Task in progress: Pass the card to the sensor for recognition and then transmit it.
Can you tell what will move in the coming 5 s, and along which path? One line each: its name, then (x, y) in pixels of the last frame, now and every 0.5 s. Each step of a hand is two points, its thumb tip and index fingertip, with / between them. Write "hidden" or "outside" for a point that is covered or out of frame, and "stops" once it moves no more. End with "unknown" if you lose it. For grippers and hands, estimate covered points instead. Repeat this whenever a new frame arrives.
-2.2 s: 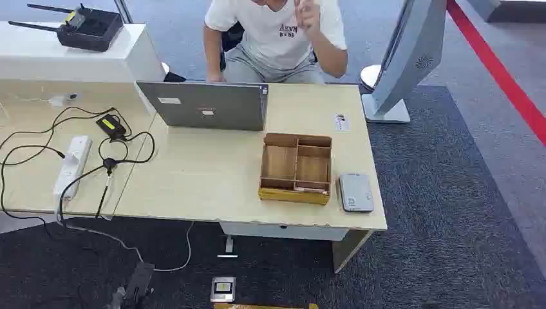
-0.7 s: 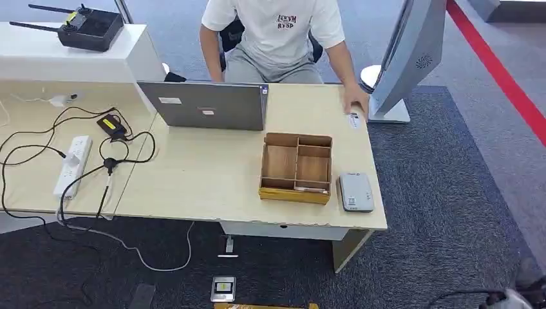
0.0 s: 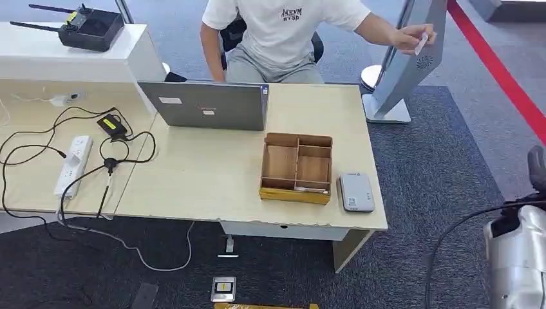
white ID card: (421, 44) (432, 41) (442, 38) (440, 44) (437, 54) (431, 82) (420, 124) (401, 158) (387, 164) (372, 173) (369, 178)
right robot hand: (536, 149)/(545, 141) (501, 110)/(523, 83) (467, 72)/(502, 25) (446, 55)/(467, 13) (443, 55)/(441, 36) (434, 83)/(429, 74) (418, 128)/(416, 119) (400, 160)/(399, 152) (386, 166)/(384, 159) (372, 176)/(369, 169) (370, 181)/(368, 174)
human hand on the right: (420, 43)/(429, 34) (428, 37)/(437, 31) (435, 31)/(445, 28) (432, 38)/(442, 36) (422, 51)/(432, 47) (386, 79)/(398, 79) (333, 117)/(346, 128) (335, 118)/(347, 128) (338, 118)/(348, 127) stops

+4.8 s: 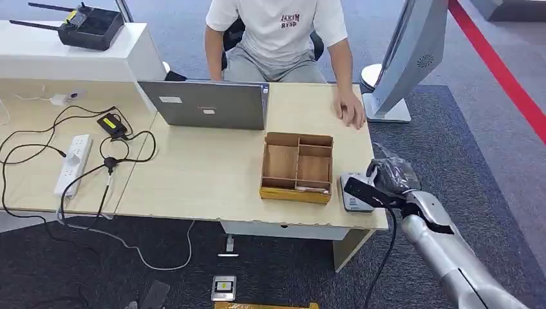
white ID card: (369, 178) (369, 179) (368, 181) (367, 183) (362, 183) (357, 184) (371, 152) (385, 121) (387, 84) (365, 70) (362, 64)
right robot hand: (370, 180)/(368, 173) (370, 182)/(368, 175) (369, 184)/(368, 178) (367, 186)/(367, 179) (362, 187)/(361, 180) (357, 187)/(355, 181) (370, 156)/(368, 149) (384, 125)/(381, 118) (386, 88)/(382, 80) (364, 74)/(362, 67) (361, 73)/(359, 51)
human hand on the right: (340, 117)/(348, 125) (340, 117)/(348, 125) (340, 116)/(348, 125) (340, 116)/(348, 125) (340, 116)/(348, 125) (340, 116)/(347, 125) (343, 102)/(352, 110) (346, 88)/(356, 94) (344, 71)/(365, 78) (350, 69)/(362, 65) (354, 67)/(362, 59)

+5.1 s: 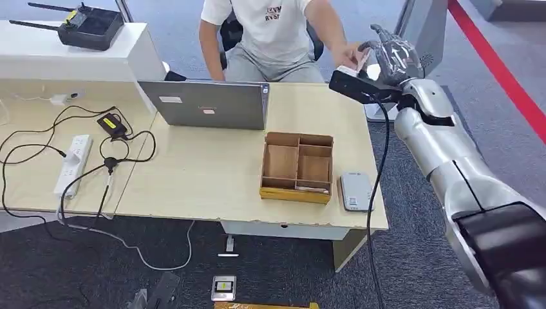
white ID card: (363, 62) (357, 114) (351, 114) (345, 113) stops
right robot hand: (361, 73)/(359, 48) (347, 89)/(359, 47) (336, 119)/(349, 75) (330, 149)/(339, 102) (320, 175)/(326, 125) (316, 190)/(319, 137) (316, 191)/(320, 140) (318, 193)/(323, 144) (322, 195)/(328, 149) (322, 196)/(328, 152) (319, 197)/(326, 153)
human hand on the right: (355, 67)/(363, 58) (351, 101)/(364, 102) (353, 108)/(363, 113) (350, 113)/(361, 118) (351, 124)/(360, 128) (360, 131)/(367, 134) (354, 134)/(360, 138) stops

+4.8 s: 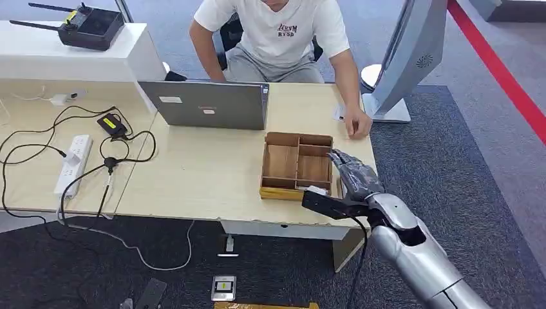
right robot hand: (321, 197)/(328, 154) (317, 196)/(323, 153) (312, 197)/(317, 156) (307, 201)/(310, 163) (304, 203)/(307, 166) (307, 202)/(311, 166) stops

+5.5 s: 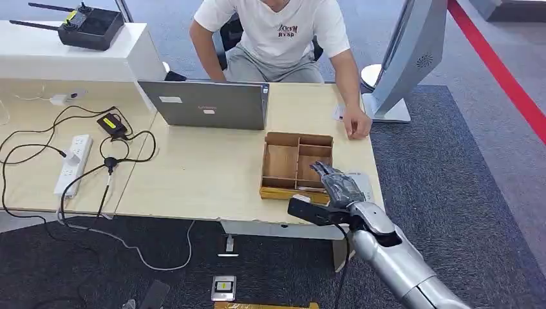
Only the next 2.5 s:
right robot hand: (306, 201)/(311, 165) (305, 200)/(309, 164) (308, 197)/(308, 188) (310, 197)/(309, 188) (329, 153)/(324, 148) (341, 126)/(333, 125)
human hand on the right: (350, 135)/(355, 138) (350, 135)/(354, 138) (350, 135)/(354, 138) (349, 135)/(354, 138) (352, 120)/(362, 123) (354, 111)/(367, 114)

